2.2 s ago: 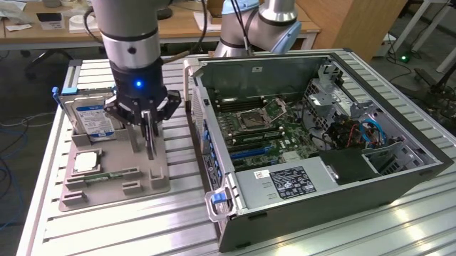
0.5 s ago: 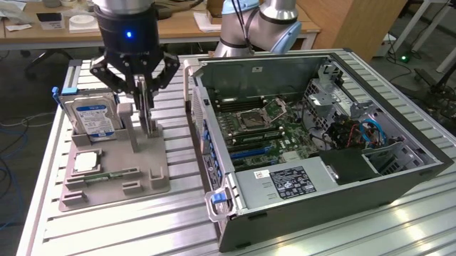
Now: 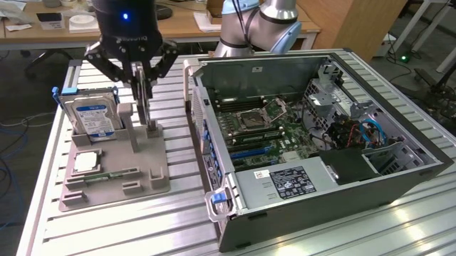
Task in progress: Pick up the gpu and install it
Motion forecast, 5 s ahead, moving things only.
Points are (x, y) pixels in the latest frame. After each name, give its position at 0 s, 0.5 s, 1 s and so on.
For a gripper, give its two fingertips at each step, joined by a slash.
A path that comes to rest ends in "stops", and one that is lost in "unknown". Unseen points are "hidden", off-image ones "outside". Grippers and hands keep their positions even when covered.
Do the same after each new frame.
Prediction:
graphics card: (142, 95) (141, 86) (139, 79) (142, 78) (152, 78) (161, 77) (168, 77) (170, 76) (171, 76) (175, 76) (182, 75)
gripper: (148, 96)/(138, 97) (147, 86)/(136, 87) (146, 82)/(135, 83) (148, 82)/(137, 83) (158, 81)/(147, 82) (166, 80)/(156, 81) (172, 80)/(161, 81) (173, 80)/(163, 81) (175, 80)/(165, 81) (179, 80)/(169, 80) (183, 80)/(173, 80)

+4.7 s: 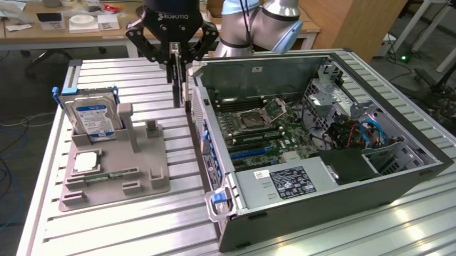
graphics card: (177, 75) (185, 75) (193, 75) (206, 74) (213, 74) (218, 74) (223, 74) (228, 73) (233, 73) (239, 73) (246, 72)
gripper: (180, 80)/(170, 80) (186, 79)/(176, 80) (195, 79)/(185, 79) (206, 78)/(196, 78) (214, 77)/(204, 78) (217, 77)/(208, 78) (221, 77)/(212, 78) (226, 77)/(217, 77) (232, 76)/(223, 77) (236, 76)/(227, 77) (241, 76)/(233, 76)

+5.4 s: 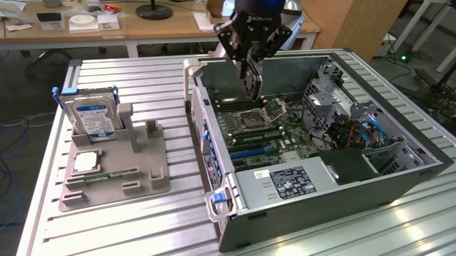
graphics card: (251, 72) (259, 71) (267, 71) (277, 70) (285, 70) (290, 69) (296, 68) stops
gripper: (247, 75)/(239, 76) (256, 75)/(247, 75) (264, 74)/(256, 75) (273, 73)/(265, 74) (282, 73)/(274, 74) (289, 72)/(282, 73) (300, 72)/(292, 72) stops

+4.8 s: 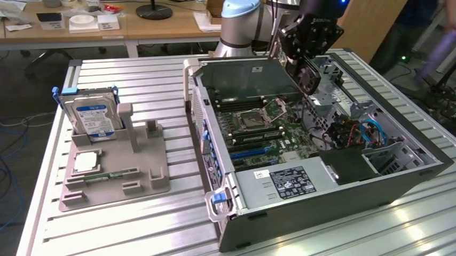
graphics card: (299, 68) (297, 67) (296, 66) (295, 66) (294, 66) (293, 65) stops

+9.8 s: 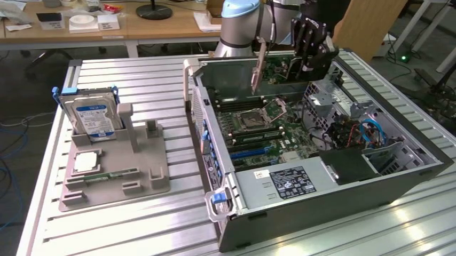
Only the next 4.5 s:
graphics card: (291, 68) (291, 69) (288, 70) (284, 71) (284, 72) (284, 73) (285, 75) (287, 78) (288, 81) (286, 84)
gripper: (296, 73)/(300, 78) (295, 72)/(299, 77) (293, 73)/(297, 78) (288, 74)/(292, 80) (288, 75)/(291, 80) (289, 76)/(292, 82) (290, 78)/(294, 84) (292, 81)/(296, 86) (293, 83)/(297, 89) (292, 86)/(296, 92)

